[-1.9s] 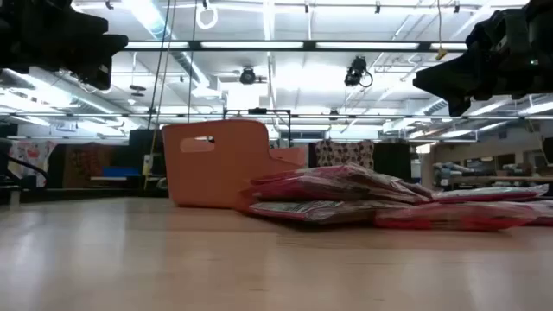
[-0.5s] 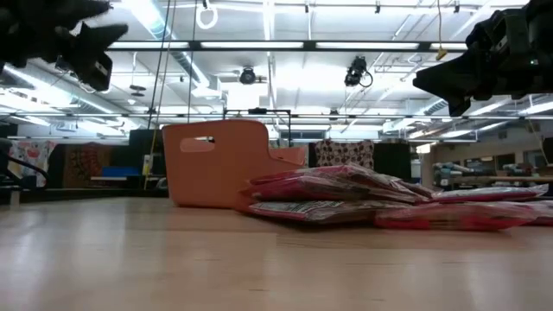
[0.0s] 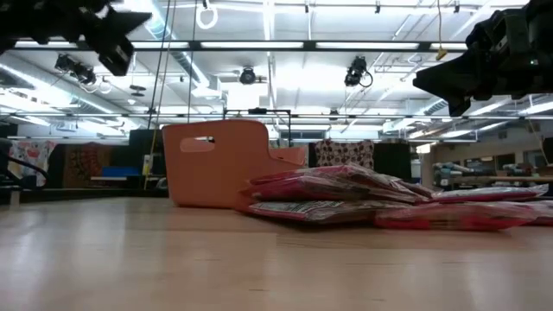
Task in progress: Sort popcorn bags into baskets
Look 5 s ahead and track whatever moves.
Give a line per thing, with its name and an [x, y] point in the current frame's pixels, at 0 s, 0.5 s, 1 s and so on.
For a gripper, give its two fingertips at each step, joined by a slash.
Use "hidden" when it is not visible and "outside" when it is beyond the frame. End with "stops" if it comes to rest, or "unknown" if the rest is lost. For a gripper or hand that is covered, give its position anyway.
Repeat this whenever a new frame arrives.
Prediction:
red popcorn bag: [337, 183] [337, 183] [337, 183] [338, 184] [341, 185] [313, 165] [276, 138] hidden hidden hidden hidden
red popcorn bag: [324, 211] [324, 211] [324, 211] [324, 211] [321, 211] [318, 212] [315, 212] stops
robot's left gripper: [153, 17]/outside [195, 90]/[187, 76] [255, 132]/[250, 126] [300, 164]/[291, 174] [305, 180]/[293, 198] [315, 141]/[313, 142] [291, 88]/[293, 87] [239, 122]/[246, 121] [319, 83]/[326, 75] [310, 124]/[295, 132] [275, 184]/[252, 198]
robot's right gripper: [415, 77]/[412, 83] [415, 77]/[412, 83] [415, 57]/[412, 65] [415, 57]/[411, 67] [411, 54]/[407, 63] [416, 41]/[410, 49] [413, 48]/[408, 57] [416, 49]/[410, 58] [419, 48]/[412, 56] [419, 48]/[413, 56] [423, 43]/[415, 51]

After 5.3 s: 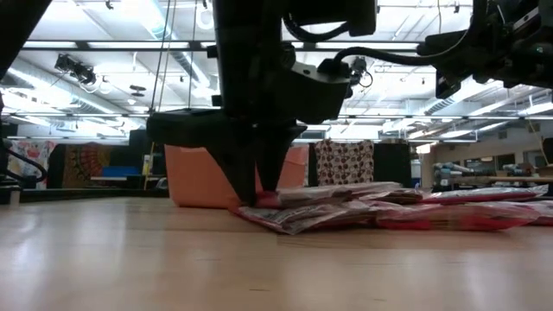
red popcorn bag: [321, 194] [320, 163] [347, 92] [245, 136] hidden hidden hidden hidden hidden hidden hidden
red popcorn bag: [367, 196] [367, 196] [367, 196] [367, 196] [367, 196] [367, 196] [367, 196] [367, 197] [361, 171] [341, 143] [297, 113]
robot's left gripper: [269, 196]/[250, 207] [267, 180]/[267, 181] [333, 84]/[333, 84] [247, 119]/[247, 119] [299, 120]/[308, 117] [340, 157]/[342, 157] [334, 184]/[325, 196] [327, 200]/[319, 210] [342, 162]/[343, 162] [327, 117]/[327, 117] [288, 82]/[288, 82]
robot's right gripper: [423, 43]/[415, 51] [423, 43]/[415, 51] [419, 50]/[412, 57] [419, 51]/[412, 58] [419, 53]/[412, 60] [415, 60]/[408, 67] stops

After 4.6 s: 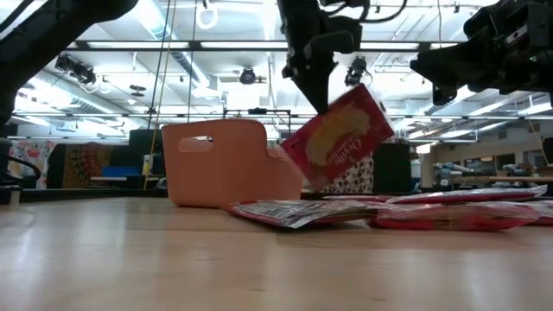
red popcorn bag: [337, 138] [287, 107] [244, 136] [218, 154] hidden hidden hidden hidden hidden hidden hidden
red popcorn bag: [304, 213] [304, 213] [304, 213] [304, 213] [304, 213] [304, 213] [304, 213] [303, 214] [301, 214] [302, 203] [309, 160]
robot's left gripper: [324, 113]/[324, 113] [276, 83]/[276, 83] [247, 112]/[247, 112] [220, 141]/[222, 141] [257, 136]/[263, 138] [323, 117]/[328, 115] [322, 139]/[323, 133] [314, 194]/[306, 196] [298, 216]/[284, 219] [294, 212]/[293, 212] [334, 137]/[334, 137]
robot's right gripper: [416, 59]/[409, 65] [415, 59]/[409, 66] [416, 59]/[409, 66] [416, 59]/[409, 65] [416, 60]/[409, 67] [413, 64]/[407, 70] [412, 65]/[406, 71] stops

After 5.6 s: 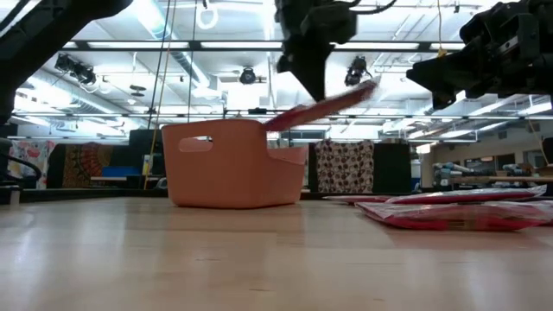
red popcorn bag: [317, 108] [276, 118] [238, 150] hidden hidden hidden hidden hidden hidden hidden hidden
red popcorn bag: [452, 216] [452, 216] [452, 216] [452, 216] [452, 216] [452, 216] [452, 216] [452, 216] [453, 211] [417, 189] [355, 158]
robot's left gripper: [321, 101]/[321, 101] [282, 112]/[282, 112] [239, 142]/[239, 142] [239, 150]/[244, 151] [299, 146]/[303, 145] [372, 130]/[378, 128] [391, 170]/[390, 179] [382, 203]/[363, 218] [374, 224]/[369, 227] [362, 182]/[362, 183] [309, 111]/[309, 111]
robot's right gripper: [411, 69]/[405, 74] [411, 71]/[405, 76] [411, 71]/[405, 77] [411, 73]/[405, 78] [411, 76]/[405, 81] [409, 80]/[404, 85] [405, 87]/[401, 92] stops

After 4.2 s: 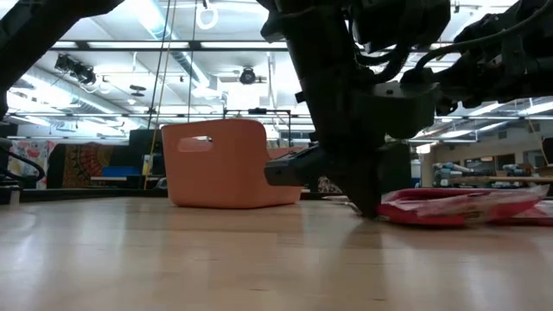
red popcorn bag: [454, 208] [392, 177] [330, 145] [278, 122] [262, 129] [241, 139] hidden hidden hidden hidden hidden
red popcorn bag: [464, 195] [461, 197] [457, 200] stops
robot's left gripper: [371, 225]/[370, 226] [348, 130]/[347, 130] [291, 108]/[291, 108] [266, 98]/[266, 98] [258, 109]/[258, 109] [246, 118]/[246, 118] [210, 117]/[210, 117] [214, 119]/[220, 119] [280, 101]/[282, 104] [266, 112]/[267, 114] [247, 83]/[249, 83]
robot's right gripper: [405, 87]/[401, 91] [405, 86]/[401, 91] [406, 86]/[401, 90] [405, 86]/[401, 90] [406, 86]/[401, 90] [406, 90]/[402, 94] [406, 88]/[402, 92] [409, 96]/[404, 100] [390, 108]/[389, 113] [425, 166]/[420, 164] [424, 189]/[410, 176]

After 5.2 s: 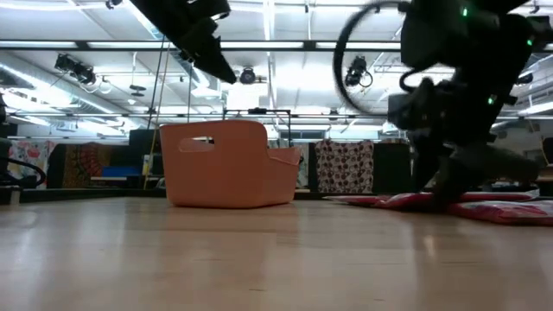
red popcorn bag: [455, 201] [418, 167] [372, 122] [283, 67] [233, 91] hidden hidden hidden hidden hidden hidden
robot's left gripper: [236, 82]/[238, 82] [221, 82]/[223, 81] [211, 102]/[211, 102] [202, 75]/[202, 74] [191, 57]/[191, 53] [184, 71]/[185, 66] [182, 74]/[183, 69] stops
robot's right gripper: [430, 211]/[415, 193] [425, 202]/[423, 200] [345, 72]/[344, 72] [283, 25]/[283, 25] [235, 43]/[235, 44] [252, 127]/[255, 130] [281, 111]/[288, 115] [339, 166]/[344, 160] [353, 193]/[359, 183] [360, 204]/[366, 193] [370, 206]/[371, 206]

